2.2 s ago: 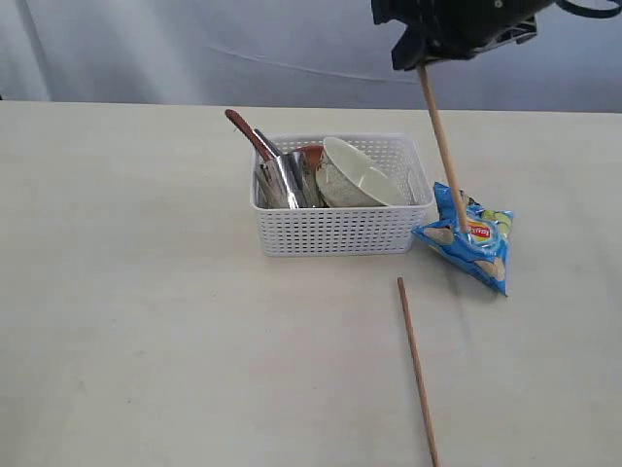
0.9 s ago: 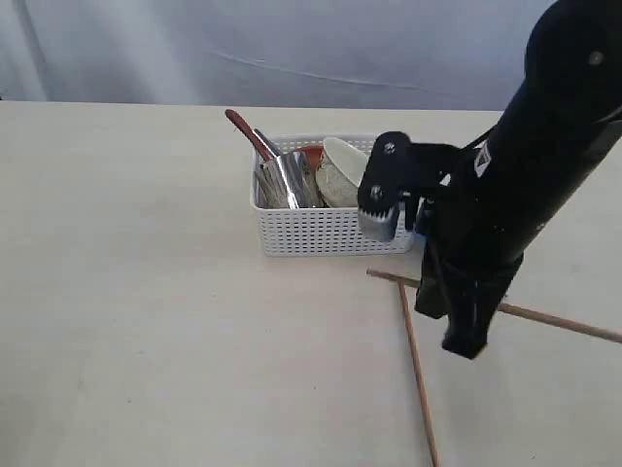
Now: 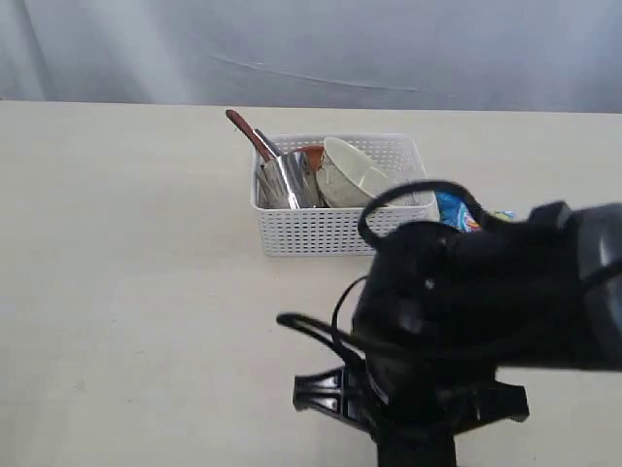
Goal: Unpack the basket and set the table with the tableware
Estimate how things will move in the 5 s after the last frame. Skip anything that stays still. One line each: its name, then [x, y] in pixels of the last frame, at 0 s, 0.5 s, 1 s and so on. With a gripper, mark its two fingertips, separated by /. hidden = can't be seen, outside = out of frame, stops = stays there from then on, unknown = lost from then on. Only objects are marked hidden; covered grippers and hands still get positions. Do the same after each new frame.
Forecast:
wooden chopstick: hidden hidden hidden [406, 353] [398, 369] [387, 384] stops
robot's right gripper: [404, 421]/[398, 421] [414, 462]/[408, 463] [399, 440]/[393, 439] [404, 447]/[398, 446] [417, 448]/[385, 445] [408, 417]/[378, 409] [471, 220]/[463, 192] [442, 95]/[466, 79] [339, 157]/[368, 133] [333, 184]/[361, 158] [339, 190]/[356, 176]

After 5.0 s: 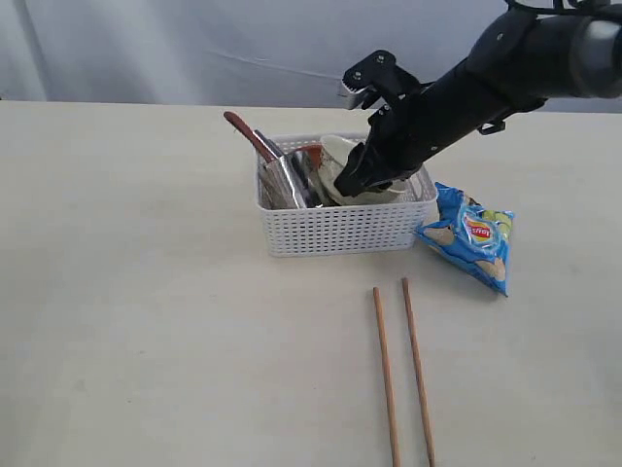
white ceramic bowl: [361, 172] [345, 151] [328, 130] [311, 186] [286, 270] [289, 290] [296, 300] stops
robot's right gripper: [339, 190]/[356, 176] [331, 161]/[334, 160] [306, 130]/[308, 130] [273, 216]/[276, 213] [268, 343]/[269, 338] [274, 348]/[275, 343] [277, 356]/[278, 352] [260, 379]/[281, 317] [268, 148]/[316, 102] [344, 91]/[388, 75] [327, 71]/[369, 57]

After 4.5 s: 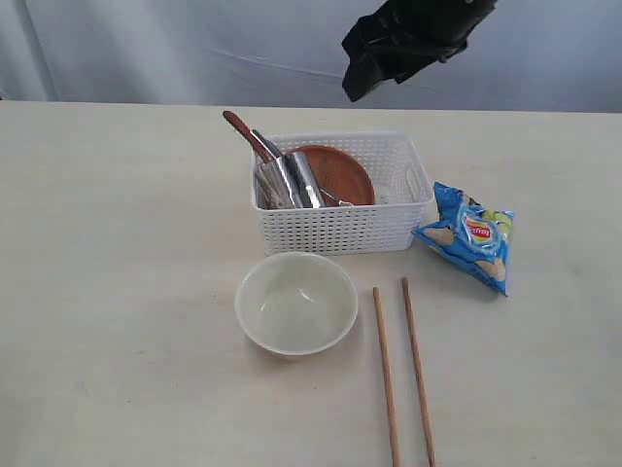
brown wooden spoon: [267, 160] [267, 160] [267, 160] [267, 160] [267, 160] [267, 160] [267, 160] [268, 160] [270, 153] [269, 134] [266, 95]
metal fork: [306, 177] [306, 177] [306, 177] [306, 177] [306, 177] [306, 177] [306, 177] [308, 178] [311, 179] [318, 181] [329, 184]
metal knife: [300, 179] [300, 179] [300, 179] [300, 179] [300, 179] [300, 179] [300, 179] [300, 179] [304, 182] [307, 185] [309, 188]
robot's right gripper: [344, 91]/[388, 75] [327, 71]/[369, 57] [279, 111]/[307, 90] [209, 90]/[242, 70] [214, 117]/[246, 98] [216, 128]/[248, 109] [220, 134]/[248, 117] [226, 128]/[241, 120] [226, 120]/[238, 114] [223, 98]/[236, 91] [214, 35]/[228, 28]

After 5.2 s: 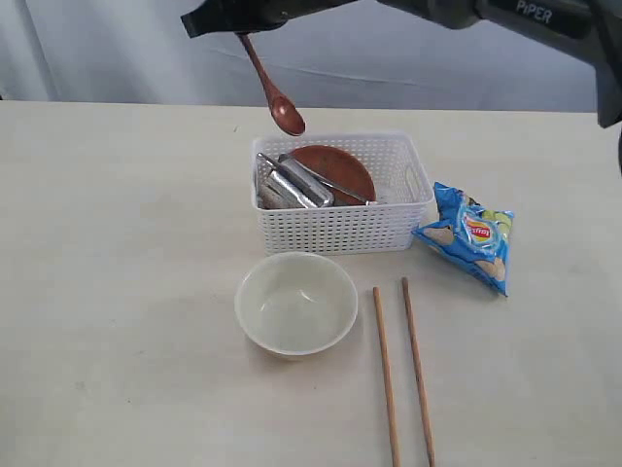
brown wooden spoon: [266, 80] [296, 57] [399, 102] [476, 232] [490, 394] [473, 403] [465, 400] [459, 398] [454, 395] stops
robot's right gripper: [211, 14]/[226, 8] outside outside [450, 169]/[472, 171] [459, 322]/[479, 324] [446, 331]/[464, 333] [440, 327]/[457, 329] [440, 328]/[457, 330] [432, 326]/[465, 331] [418, 209]/[452, 208] [342, 118]/[382, 108]

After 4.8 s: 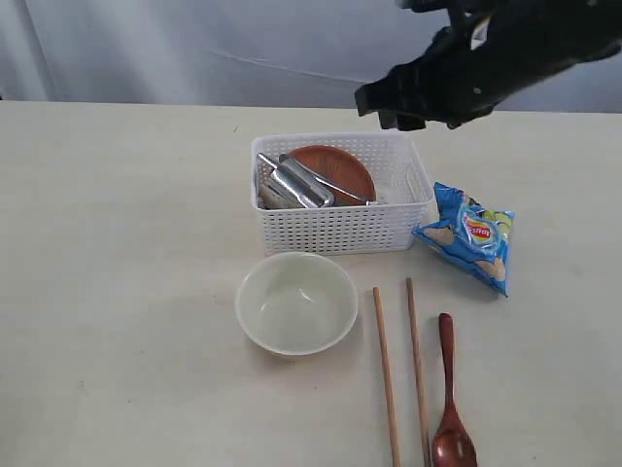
metal fork: [334, 186] [334, 186] [334, 186] [336, 186] [342, 186] [349, 186] stops
metal knife: [310, 190] [310, 190] [310, 190] [313, 190] [327, 191] [340, 192] [346, 193] [346, 193] [346, 195] [346, 199] [345, 200]
shiny steel cup: [295, 189] [295, 189] [295, 189] [300, 190] [321, 196] [342, 202] [350, 204] stops
brown round plate: [323, 185] [323, 185] [323, 185] [324, 186] [328, 190] [332, 194] stops
white plastic basket: [340, 194] [340, 194] [340, 194] [341, 194] [347, 197] [353, 199] stops
robot's right gripper: [382, 121]/[425, 113] [307, 143]/[342, 134] [267, 141]/[305, 134] [271, 170]/[306, 167] [295, 182]/[328, 176] [326, 175]/[333, 173] [303, 168]/[337, 151] [308, 165]/[327, 149] [306, 178]/[324, 162] [307, 184]/[325, 167] [305, 186]/[319, 173]

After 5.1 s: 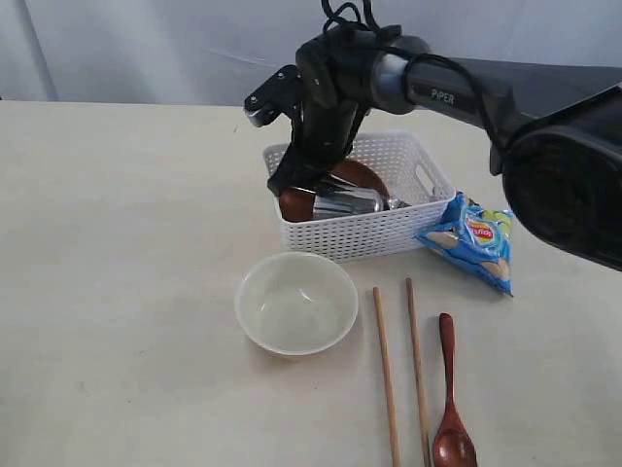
metal fork: [353, 189] [351, 178] [349, 161] [343, 125] [340, 94] [325, 98] [305, 101] [290, 86] [287, 83] [280, 83] [266, 87]
shiny steel cup: [347, 208] [340, 209] [334, 209] stops
robot's left gripper: outside outside outside outside outside outside outside outside [135, 64]/[159, 71] [226, 70]/[265, 102] [253, 44]/[300, 72]
robot's right gripper: [306, 185]/[320, 172] [305, 161]/[316, 150] [301, 126]/[313, 115] [300, 70]/[315, 60] [309, 12]/[327, 4] outside [285, 41]/[305, 38] outside outside outside outside

